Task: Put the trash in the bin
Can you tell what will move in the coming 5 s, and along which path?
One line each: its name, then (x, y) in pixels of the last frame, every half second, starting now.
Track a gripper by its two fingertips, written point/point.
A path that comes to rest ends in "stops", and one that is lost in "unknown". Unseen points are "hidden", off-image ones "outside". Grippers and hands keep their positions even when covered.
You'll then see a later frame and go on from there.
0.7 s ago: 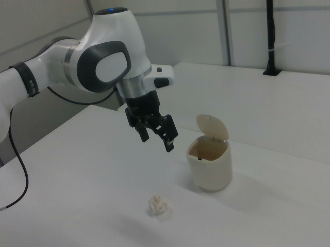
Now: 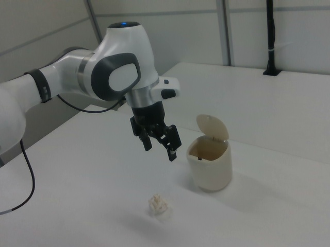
crumpled white paper ball: (158, 204) (158, 204) (158, 204) (158, 204) (158, 204) (153, 201) (160, 194) (173, 179) (188, 152) (202, 130) hidden
gripper: (173, 159)/(151, 150) (177, 161)/(154, 153) (172, 170)/(150, 164) (158, 188)/(137, 183) (157, 198)/(136, 193) (164, 205)/(142, 202) (161, 206)/(152, 205) (177, 171)/(174, 170) (186, 149)/(182, 147) (204, 131)/(199, 127) (210, 132)/(197, 123)

